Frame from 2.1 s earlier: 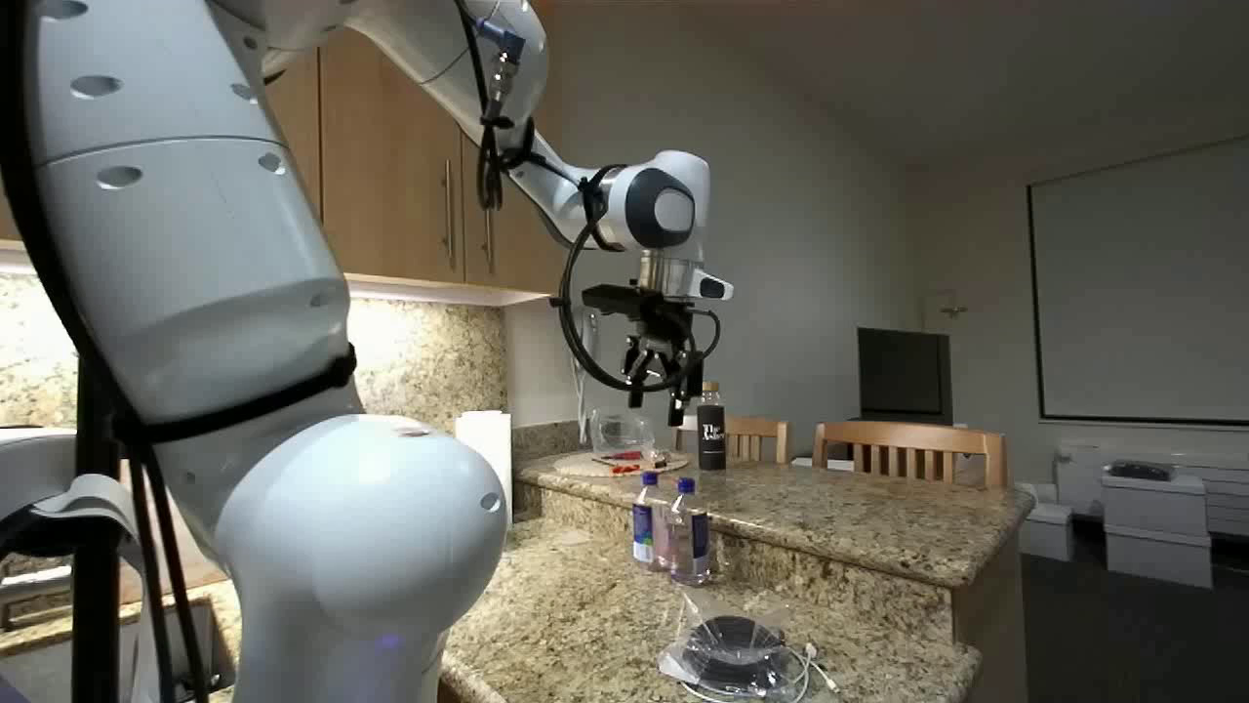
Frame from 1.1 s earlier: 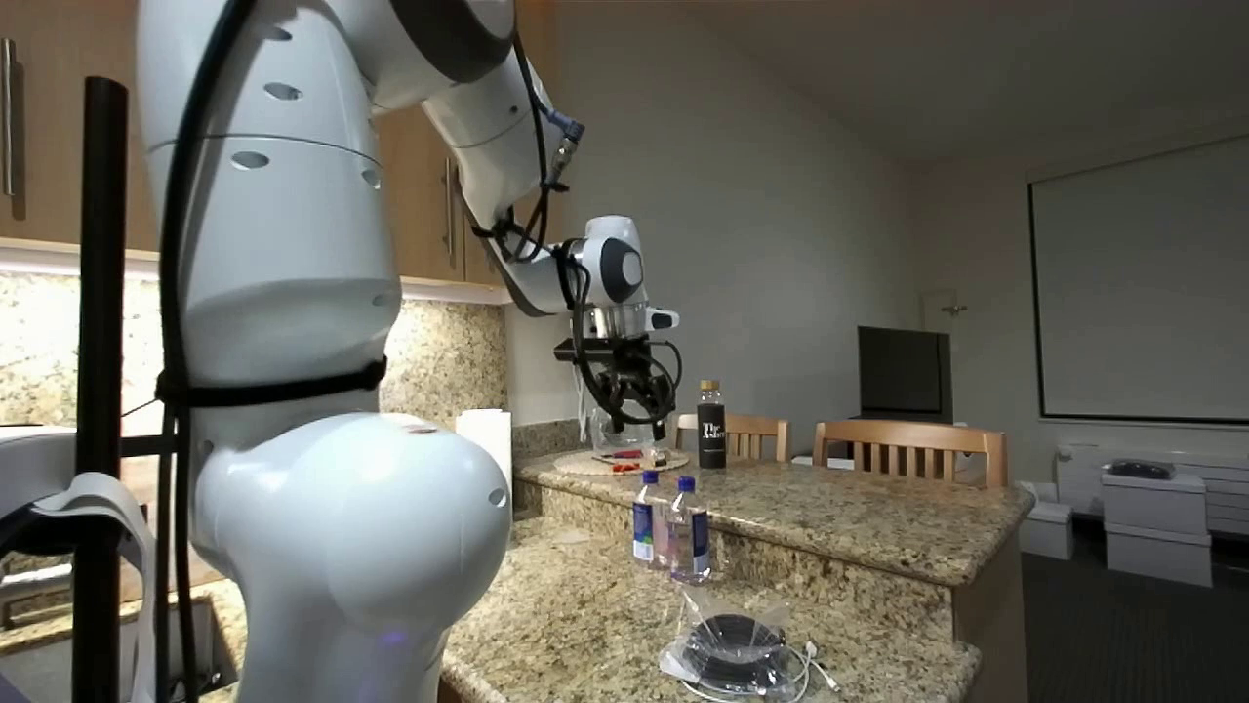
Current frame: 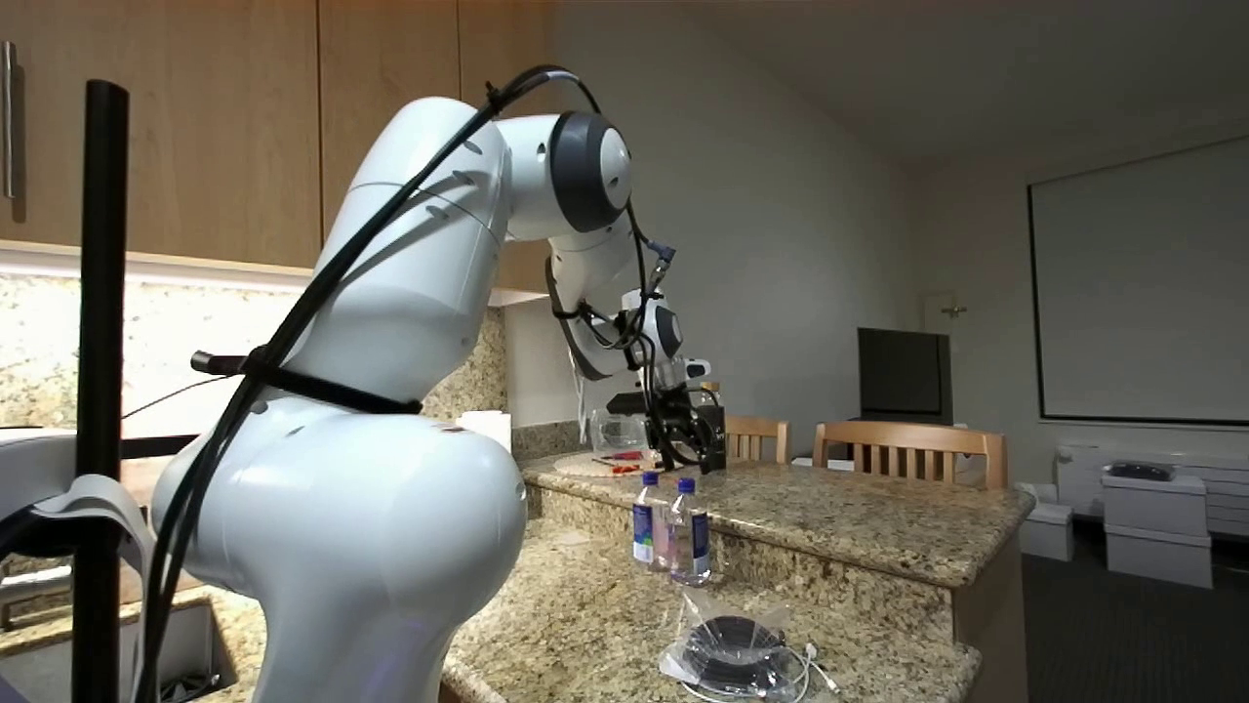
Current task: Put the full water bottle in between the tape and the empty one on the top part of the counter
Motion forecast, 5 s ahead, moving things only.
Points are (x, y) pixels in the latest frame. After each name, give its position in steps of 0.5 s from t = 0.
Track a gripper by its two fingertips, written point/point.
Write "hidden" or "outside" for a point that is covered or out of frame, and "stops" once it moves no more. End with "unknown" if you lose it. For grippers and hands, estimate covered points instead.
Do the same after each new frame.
full water bottle with blue cap: (689, 535) (689, 535) (691, 535) (681, 525) (679, 484) (684, 470) (682, 501) (681, 519) (698, 553) (716, 575) (728, 581)
gripper: (706, 472)/(673, 469) (708, 489)/(687, 485) (698, 492)/(687, 489) (690, 487)/(679, 483) (685, 430)/(674, 429) (696, 402)/(686, 403) (696, 444)/(686, 443) (685, 444)/(675, 443) (699, 483)/(691, 481) (726, 522)/(718, 517) (739, 518)/(732, 511)

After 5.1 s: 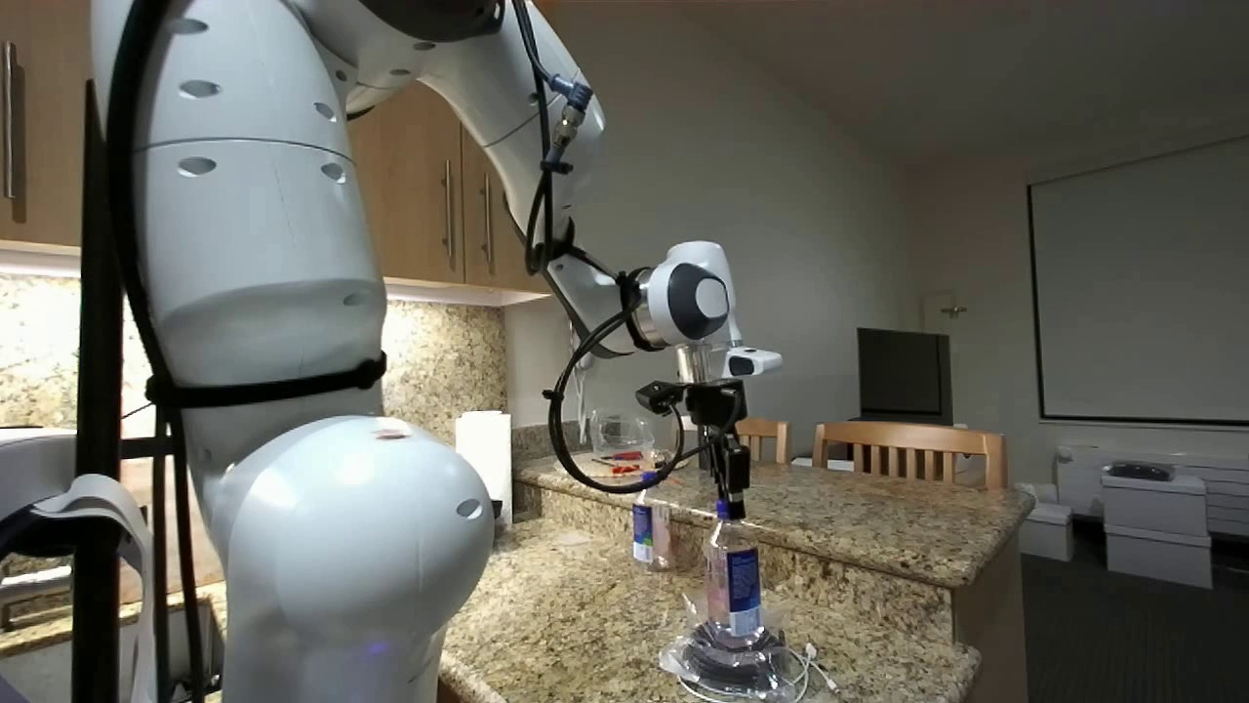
gripper: (737, 518)/(731, 511) (742, 529)/(735, 522) (747, 534)/(740, 526) (749, 528)/(736, 511) (720, 489)/(701, 477) (678, 432)/(653, 426) (653, 465)/(621, 459) (667, 462)/(635, 456) (671, 474)/(636, 467) stops

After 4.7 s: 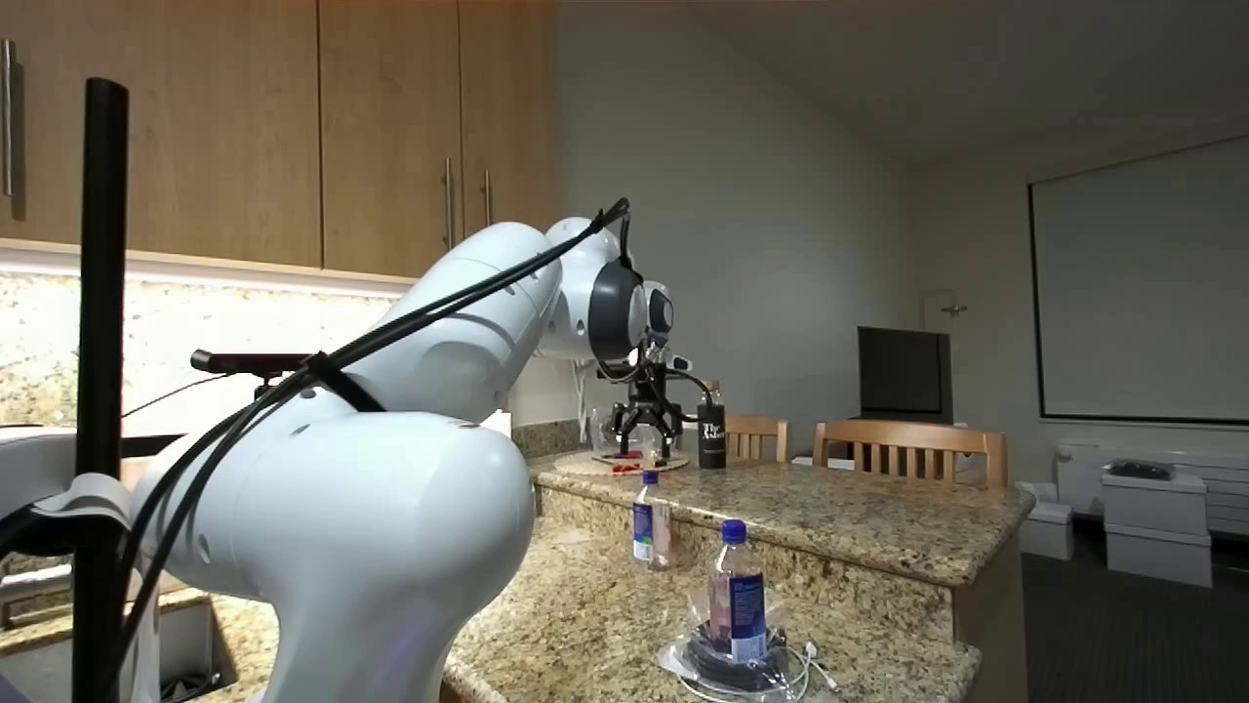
empty water bottle with blue cap: (652, 525) (652, 525) (652, 525) (652, 525) (652, 525) (652, 525) (652, 525) (648, 524) (646, 523) (645, 517) (640, 501)
gripper: (665, 458)/(627, 456) (670, 480)/(632, 478) (660, 488)/(632, 486) (645, 490)/(637, 489) (646, 490)/(634, 489) (656, 487)/(625, 485) (661, 488)/(625, 485) (652, 491)/(634, 490) (651, 490)/(636, 488) (650, 486)/(635, 485) (648, 466)/(632, 465)

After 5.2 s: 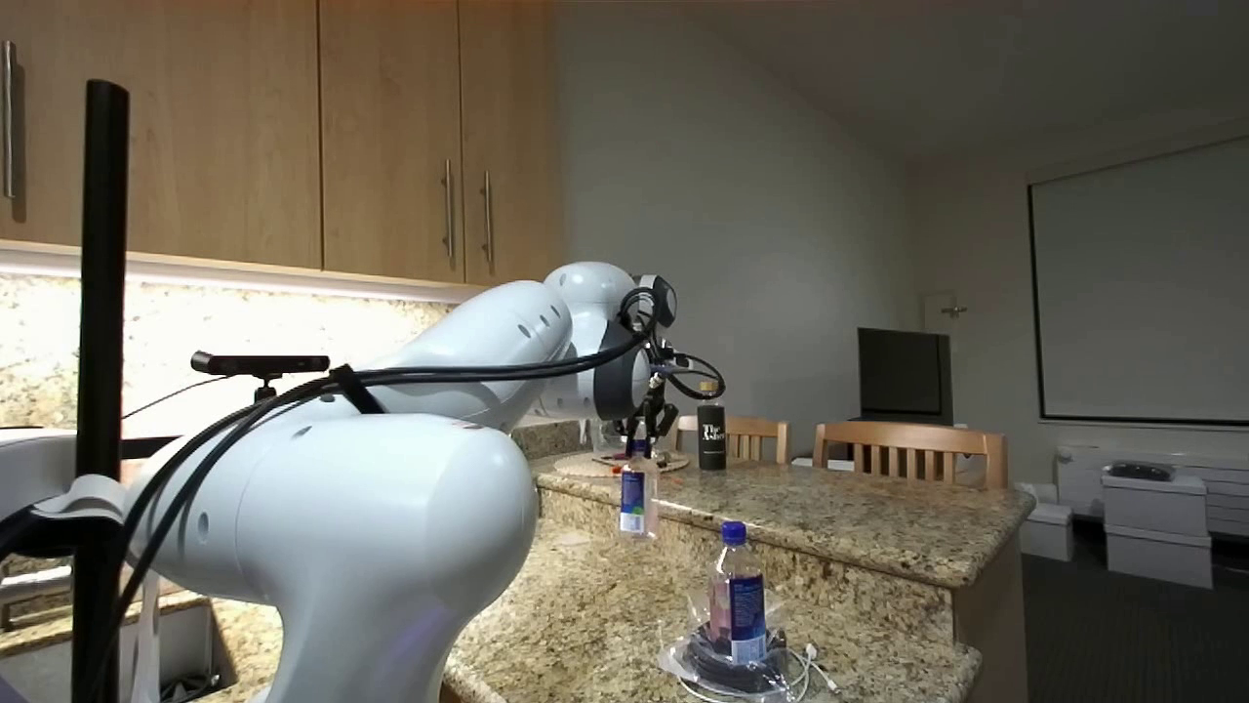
empty water bottle with blue cap: (638, 494) (637, 484) (636, 476) (640, 474) (671, 468) (718, 461) (740, 460) (750, 464) stops
gripper: (647, 457)/(631, 456) (648, 444)/(632, 443) (649, 436)/(633, 435) (645, 436)/(629, 435) (677, 433)/(661, 432) (722, 425)/(707, 425) (744, 431)/(729, 431) (761, 434)/(737, 435) (770, 434)/(729, 434) (765, 400)/(726, 402) (749, 350)/(709, 356)

